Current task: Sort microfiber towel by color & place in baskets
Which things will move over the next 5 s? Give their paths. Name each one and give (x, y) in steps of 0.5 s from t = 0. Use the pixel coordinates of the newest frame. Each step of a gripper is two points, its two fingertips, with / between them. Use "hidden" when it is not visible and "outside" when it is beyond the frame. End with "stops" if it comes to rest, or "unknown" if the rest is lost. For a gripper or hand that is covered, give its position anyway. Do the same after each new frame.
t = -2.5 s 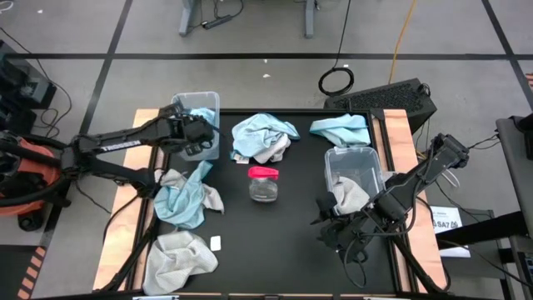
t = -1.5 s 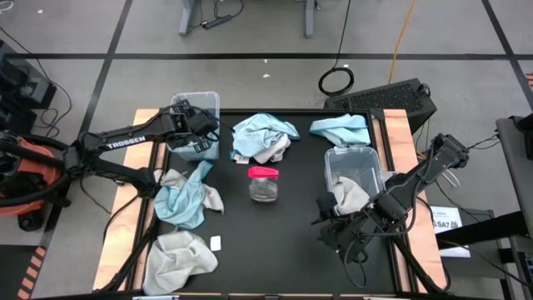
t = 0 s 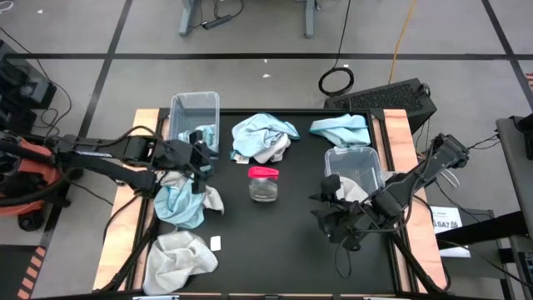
white microfiber towel: (177, 261) (177, 261) (177, 261) (177, 261) (177, 261) (177, 261) (177, 261) (177, 261) (177, 261) (190, 255) (207, 248)
robot's left gripper: (222, 156)/(223, 170) (221, 178)/(219, 192) (221, 193)/(219, 207) (221, 217)/(218, 231) (208, 223)/(206, 237) (198, 230)/(198, 244) (187, 254)/(187, 268) (179, 259)/(180, 273) (181, 256)/(182, 269) (187, 258)/(187, 261) (197, 254)/(197, 254)

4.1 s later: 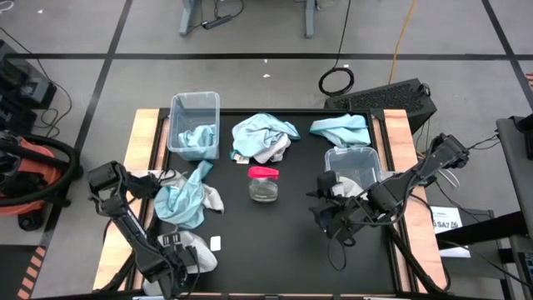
white microfiber towel: (177, 261) (194, 254) (210, 247) (231, 237) (255, 229) (279, 224) (286, 222) (287, 221) (286, 220) (288, 220) (289, 217)
robot's left gripper: (182, 256)/(183, 268) (188, 259)/(188, 260) (201, 252)/(201, 253) (226, 236)/(225, 237) (249, 222)/(249, 223) (272, 220)/(272, 221) (285, 219)/(285, 220) (292, 227)/(292, 228) (294, 227)/(293, 228) (294, 223)/(291, 230) (285, 217)/(283, 224)
robot's right gripper: (310, 207)/(307, 194) (310, 208)/(307, 195) (312, 213)/(309, 200) (309, 224)/(305, 211) (308, 234)/(302, 221) (303, 238)/(297, 223) (294, 237)/(288, 217) (289, 234)/(283, 216) (287, 229)/(285, 221) (287, 226)/(286, 223) (288, 223)/(288, 221)

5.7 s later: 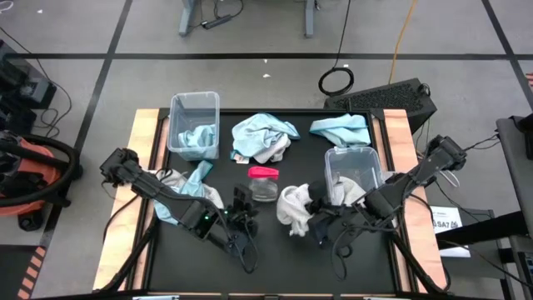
white microfiber towel: (297, 208) (312, 195) (328, 187) (344, 180) (349, 184) (355, 188) (352, 193) stops
robot's left gripper: (259, 204)/(258, 211) (250, 206)/(248, 213) (244, 205)/(242, 212) (235, 201)/(234, 208) (228, 197)/(227, 205) stops
robot's right gripper: (296, 212)/(296, 210) (313, 197)/(313, 195) (330, 187)/(329, 184) (344, 179)/(344, 176) (355, 180)/(355, 178) (356, 188)/(356, 185) (351, 197)/(350, 195) (349, 199)/(349, 196) (349, 201)/(349, 192) (351, 202)/(351, 189) (351, 201)/(351, 187)

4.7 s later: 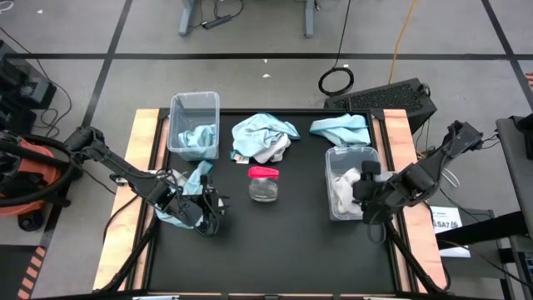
robot's left gripper: (230, 199)/(230, 206) (230, 200)/(230, 207) (230, 200)/(230, 207) (231, 200)/(230, 207) (231, 200)/(230, 207) (226, 198)/(226, 205) (205, 196)/(205, 203) (188, 199)/(188, 206) (189, 199)/(191, 210) (189, 198)/(191, 209) (190, 202)/(191, 205)
robot's right gripper: (352, 201)/(352, 187) (351, 200)/(351, 187) (350, 193)/(350, 189) (349, 194)/(349, 192) (348, 196)/(348, 188) (344, 196)/(344, 184) (341, 197)/(339, 184) (341, 197)/(339, 184) (342, 199)/(340, 186) (342, 203)/(340, 190) (341, 204)/(339, 191)

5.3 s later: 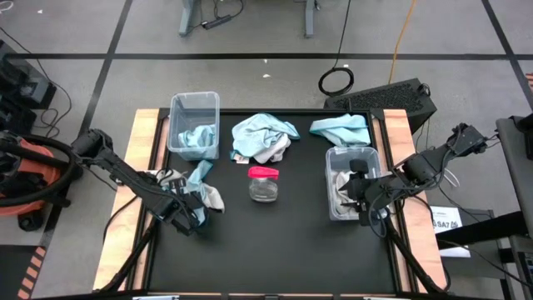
light blue microfiber towel: (187, 197) (195, 194) (204, 190) (212, 187) (205, 161) (197, 136) (190, 111) (197, 115) (198, 124) (199, 127) (199, 128)
robot's left gripper: (190, 203)/(191, 203) (191, 203)/(191, 204) (194, 193)/(194, 193) (199, 168)/(199, 168) (194, 130)/(194, 130) (175, 94)/(176, 94) (170, 84)/(171, 84) (177, 88)/(177, 88) (186, 96)/(186, 96) (188, 105)/(188, 106) (191, 112)/(191, 113)
robot's right gripper: (341, 204)/(339, 191) (341, 204)/(339, 191) (341, 204)/(339, 191) (341, 204)/(339, 191) (341, 204)/(339, 191) (341, 204)/(338, 191) (340, 204)/(338, 192) (340, 207)/(337, 194) (338, 215)/(335, 202) stops

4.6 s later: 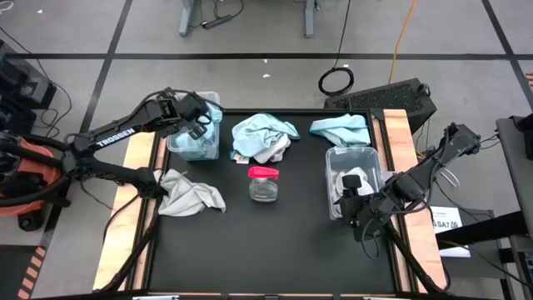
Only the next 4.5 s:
robot's left gripper: (188, 108)/(188, 108) (192, 113)/(193, 114) (198, 120)/(203, 126) (201, 116)/(207, 125) (206, 108)/(212, 118) (216, 125)/(220, 136) (220, 153)/(220, 165) (211, 186)/(210, 198) (190, 196)/(193, 206) (188, 197)/(193, 206)
robot's right gripper: (337, 218)/(334, 205) (338, 219)/(335, 206) (340, 218)/(338, 205) (342, 210)/(341, 197) (340, 202)/(340, 189) stops

